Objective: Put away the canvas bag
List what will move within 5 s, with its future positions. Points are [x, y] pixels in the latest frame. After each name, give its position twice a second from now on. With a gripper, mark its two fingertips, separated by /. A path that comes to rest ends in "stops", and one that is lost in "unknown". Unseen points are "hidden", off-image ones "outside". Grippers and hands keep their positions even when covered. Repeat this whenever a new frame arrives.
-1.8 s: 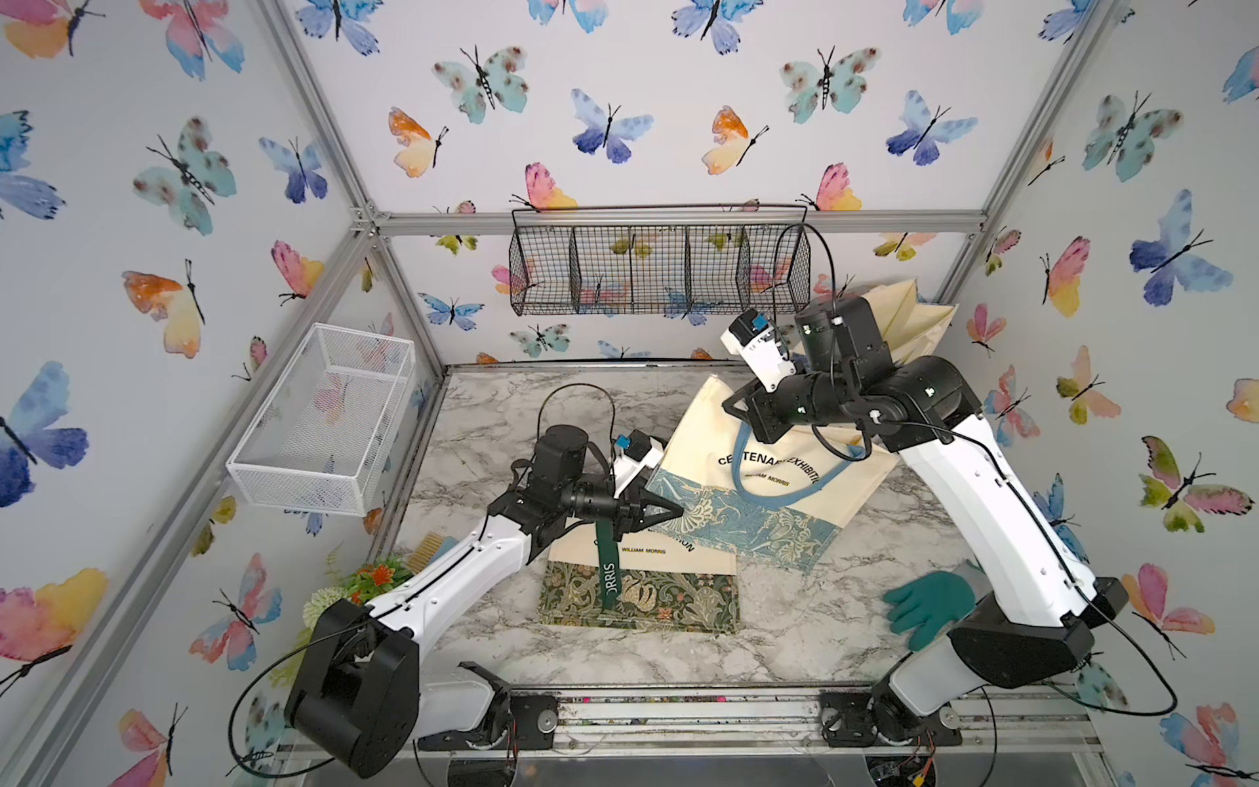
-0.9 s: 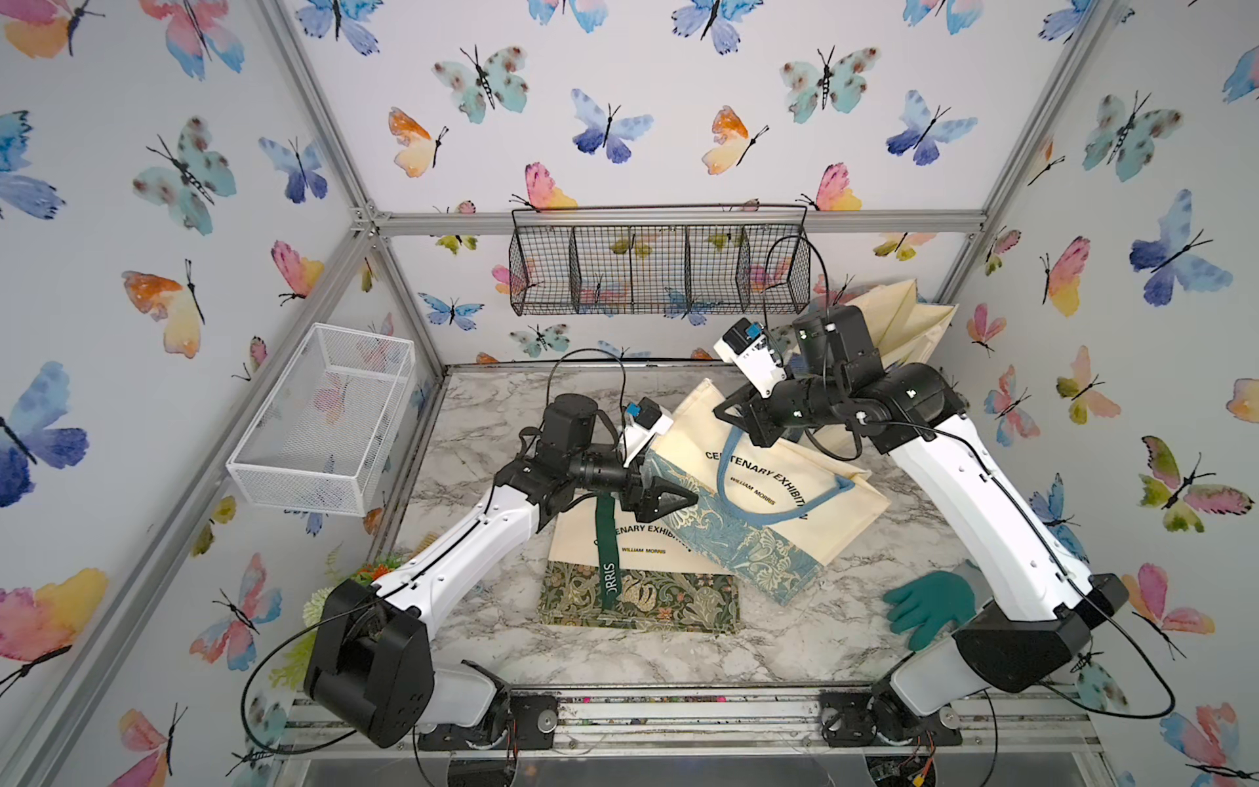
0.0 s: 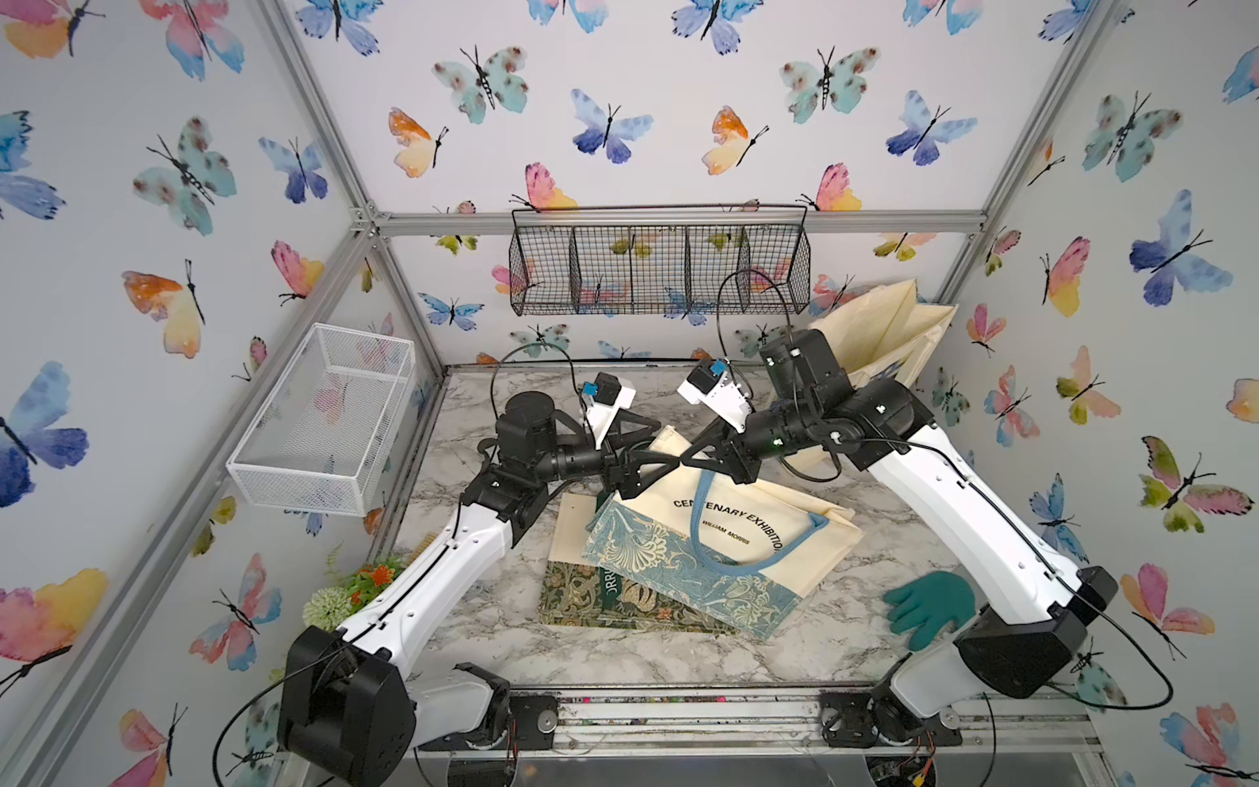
canvas bag with blue pattern and handles: [722, 531] [716, 523] [712, 527] [708, 530] [704, 532] [707, 521] [699, 534] [690, 546] [685, 527] [683, 509] [679, 499]
robot's left gripper: [658, 424]/[677, 458] [674, 450]/[688, 485] [677, 469]/[683, 492] [676, 477]/[680, 502] [673, 474]/[676, 503] [673, 473]/[668, 505] [672, 473]/[663, 506] [671, 462]/[661, 495] [676, 429]/[667, 460] [671, 415]/[664, 446] [669, 410]/[663, 440]
robot's right gripper: [682, 459]/[684, 456] [671, 450]/[672, 448] [668, 458]/[669, 456] [665, 468]/[666, 465] [652, 478]/[663, 454] [677, 471]/[687, 447] [744, 440]/[756, 425] [756, 435]/[765, 421] [759, 445]/[769, 435] [756, 447]/[760, 440] [753, 460]/[756, 453]

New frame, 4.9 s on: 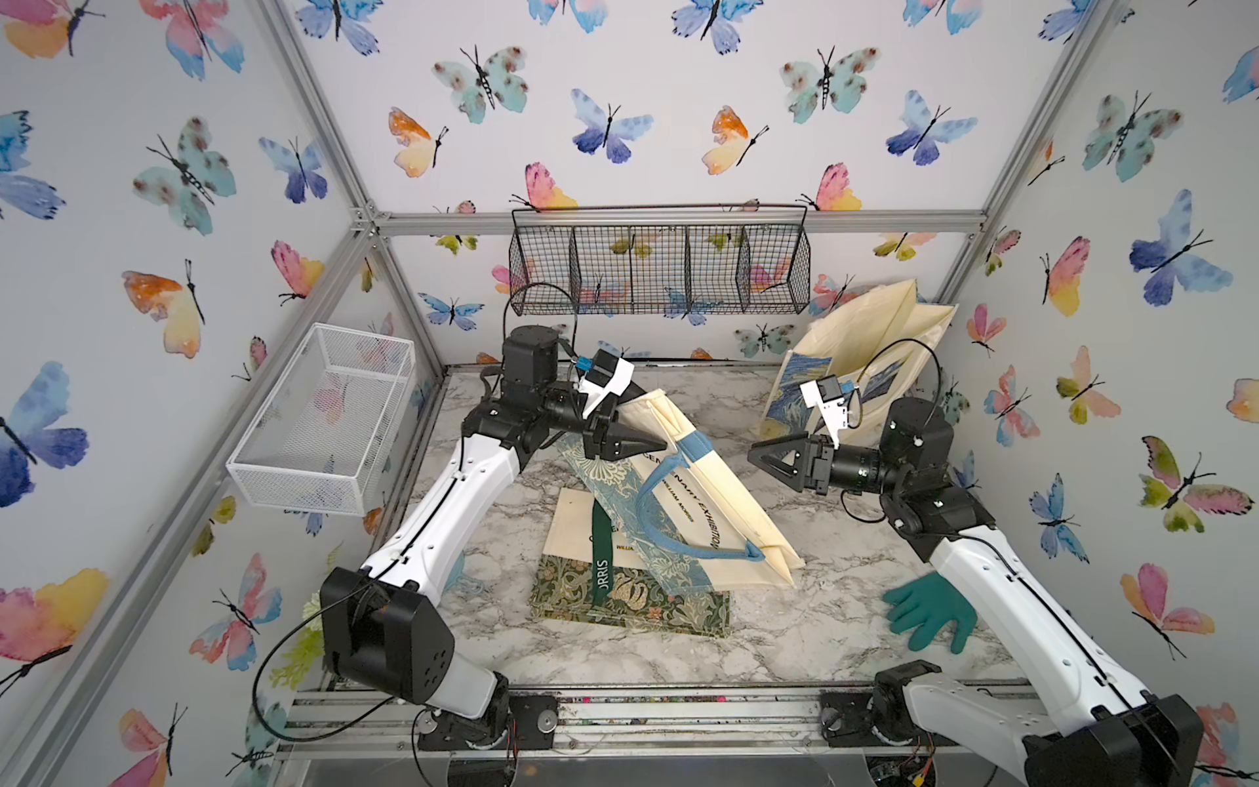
canvas bag with blue pattern and handles: [681, 500] [672, 491] [662, 482] [652, 473] [650, 474] [644, 465] [642, 459] [666, 492] [670, 469] [673, 446] [674, 426]
robot's left gripper: [669, 410]/[663, 440] [669, 408]/[663, 437] [653, 379]/[649, 405] [653, 377]/[648, 403] [653, 379]/[648, 405] [640, 355]/[649, 372] [490, 347]/[541, 342] [600, 383]/[637, 410] [621, 435]/[652, 474] [617, 440]/[648, 477] [633, 454]/[636, 457]
robot's right gripper: [753, 458]/[757, 451] [751, 488]/[757, 480] [752, 527]/[757, 518] [725, 558]/[736, 543] [715, 548]/[728, 537] [716, 532]/[718, 531] [694, 505]/[696, 504] [662, 438]/[665, 438] [665, 431]/[668, 432] [661, 437]/[664, 437] [664, 407]/[666, 408]

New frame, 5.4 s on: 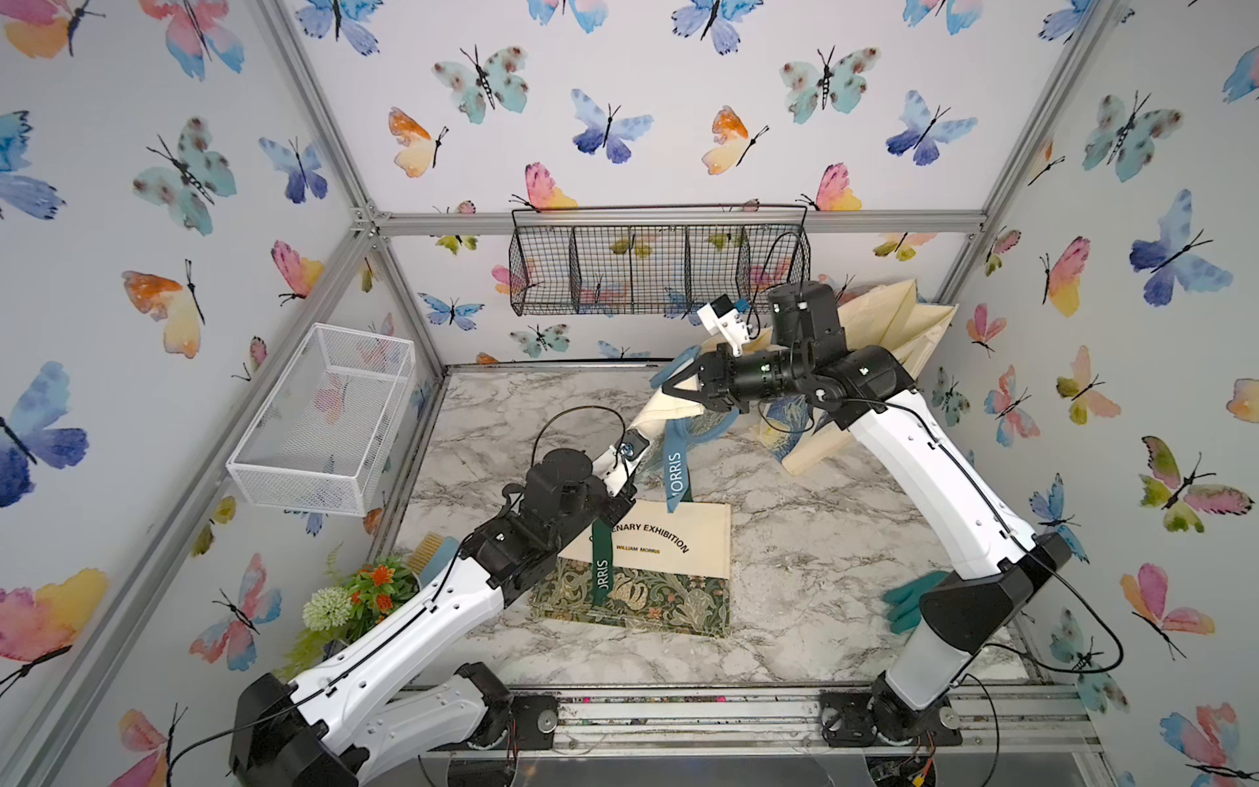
canvas bag with blue pattern and handles: [675, 411] [706, 453] [717, 499] [707, 500] [691, 501] [666, 523] [678, 523] [676, 520] stops
robot's left gripper: [632, 458]/[637, 464] [649, 491]/[652, 494] [652, 508]/[654, 509] [627, 463]/[628, 463] [612, 512]/[614, 512] [584, 521]/[587, 520] [530, 511]/[550, 499] [526, 515]/[547, 502] [517, 530]/[538, 515] [526, 540]/[546, 524] [530, 539]/[550, 523]
robot's right gripper: [667, 385]/[669, 387] [652, 398]/[654, 399] [634, 460]/[635, 462] [620, 425]/[622, 427] [634, 473]/[635, 475] [629, 484]/[630, 487] [638, 461]/[647, 477] [689, 426]/[703, 438] [748, 493]/[772, 499] [745, 511]/[765, 517] [748, 518]/[748, 518]

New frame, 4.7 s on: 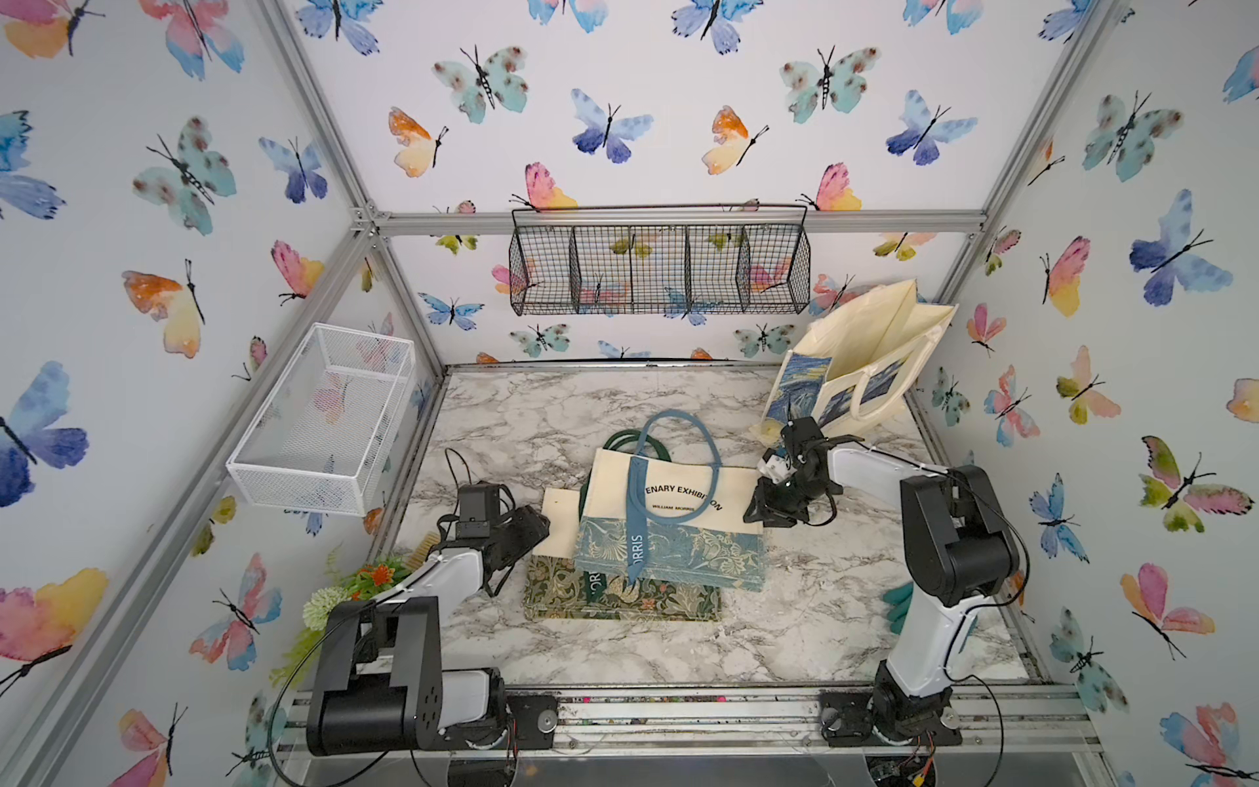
canvas bag with blue pattern and handles: [673, 519] [665, 523] [639, 535] [631, 546] [622, 557] [622, 557] [629, 563] [657, 554] [680, 546] [691, 538] [695, 531]
canvas bag with green pattern and handles: [627, 555] [622, 555] [622, 555] [619, 564] [616, 573] [616, 575] [616, 573] [637, 564] [658, 559] [670, 555] [675, 553]
robot's left gripper: [528, 538]/[548, 522] [530, 538]/[550, 523] [531, 539]/[550, 523] [530, 533]/[550, 517] [529, 531]/[549, 515] [531, 524]/[550, 508] [528, 504]/[550, 491] [565, 513]/[585, 505] [574, 532]/[594, 524] [596, 539]/[615, 531] [618, 534]/[620, 533]
robot's right gripper: [745, 517]/[756, 520] [747, 519]/[747, 519] [720, 534]/[720, 534] [715, 549]/[716, 549] [694, 557]/[695, 556] [696, 557]/[697, 557] [713, 563]/[716, 562] [744, 541]/[749, 540] [760, 526]/[764, 525] [774, 520]/[778, 520] [775, 520]/[779, 519]

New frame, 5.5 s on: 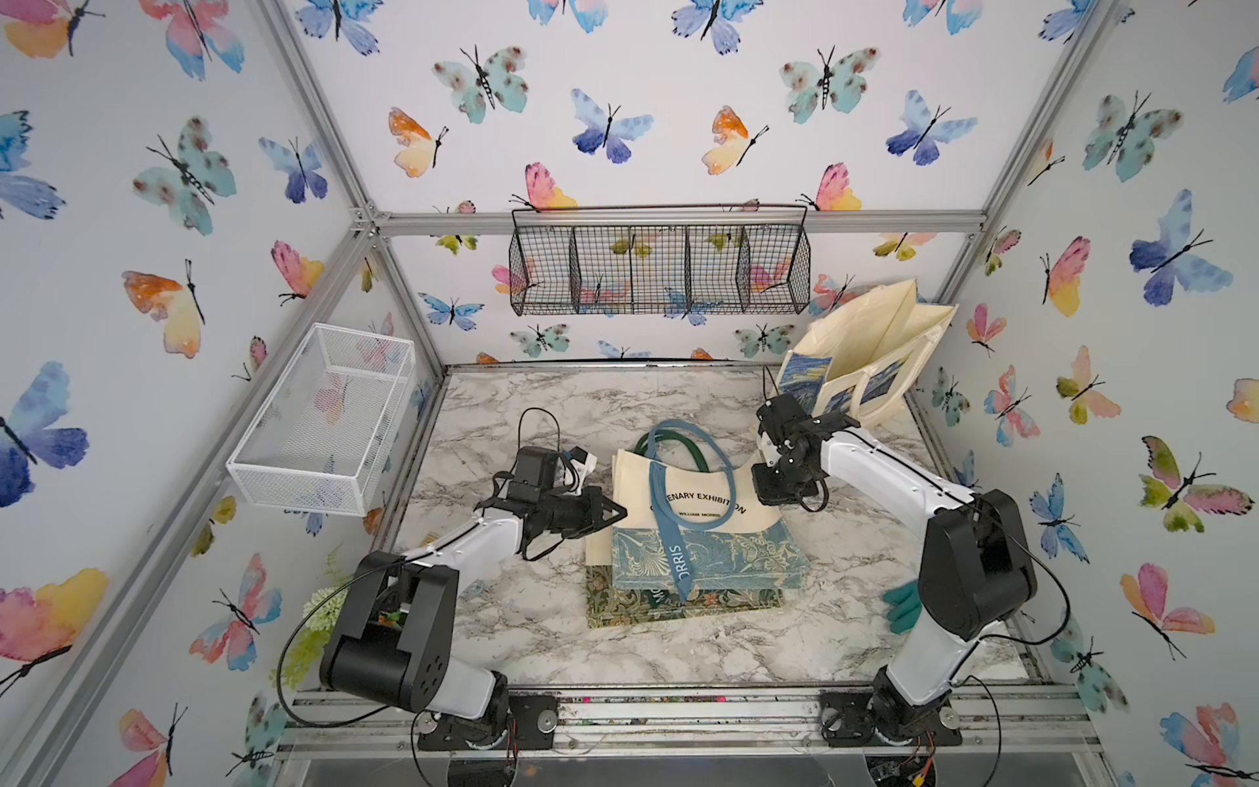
canvas bag with blue pattern and handles: [698, 523] [693, 525] [688, 526] [684, 529] [680, 536] [679, 541] [679, 540] [679, 539] [678, 534] [676, 515] [675, 496]
robot's left gripper: [624, 514]/[625, 513] [619, 519]/[621, 518] [608, 514]/[610, 513] [600, 528]/[602, 527] [597, 540]/[599, 539] [596, 540]/[598, 539] [594, 541]/[596, 540] [593, 543]/[595, 541] [592, 542]/[594, 541] [593, 503]/[595, 502] [594, 501]/[596, 500]
robot's right gripper: [765, 496]/[770, 496] [753, 496]/[759, 496] [742, 470]/[747, 470] [736, 493]/[753, 494] [752, 521]/[778, 522] [744, 537]/[768, 541] [746, 535]/[762, 544] [753, 527]/[763, 533] [752, 525]/[752, 525] [748, 482]/[749, 483] [747, 477]/[747, 477]

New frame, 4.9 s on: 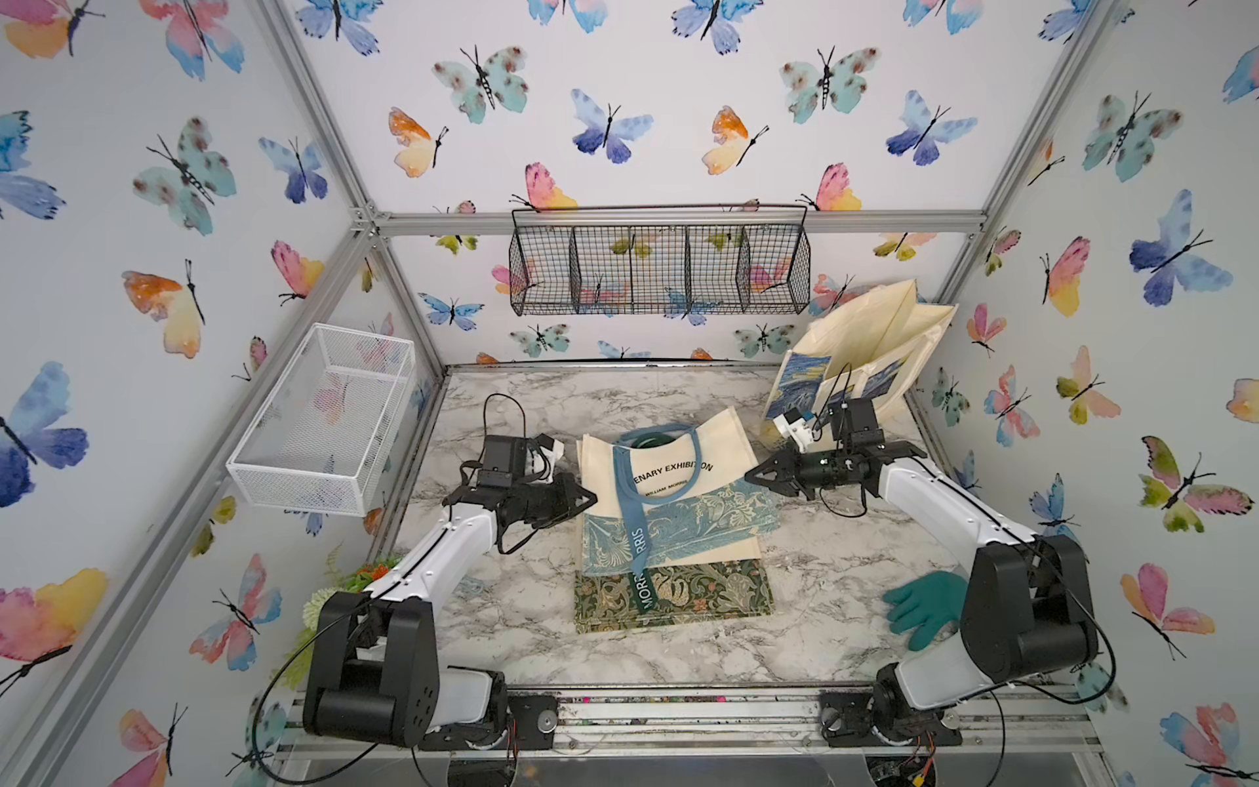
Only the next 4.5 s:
canvas bag with blue pattern and handles: [675, 494] [675, 504] [677, 551] [678, 552] [679, 551] [677, 555] [667, 558] [662, 563] stops
robot's left gripper: [594, 500]/[596, 499] [593, 506]/[595, 505] [594, 550]/[598, 547] [593, 552]/[602, 545] [596, 540]/[597, 539] [595, 540]/[597, 539] [591, 540]/[593, 539] [581, 539]/[589, 534] [564, 501]/[579, 494] [602, 553]/[603, 553]
robot's right gripper: [747, 476]/[748, 477] [750, 490]/[750, 491] [751, 538]/[751, 539] [754, 543]/[755, 543] [757, 546]/[758, 547] [755, 550]/[756, 550] [742, 560]/[743, 560] [738, 582]/[749, 586] [761, 526]/[773, 528] [729, 585]/[729, 585]

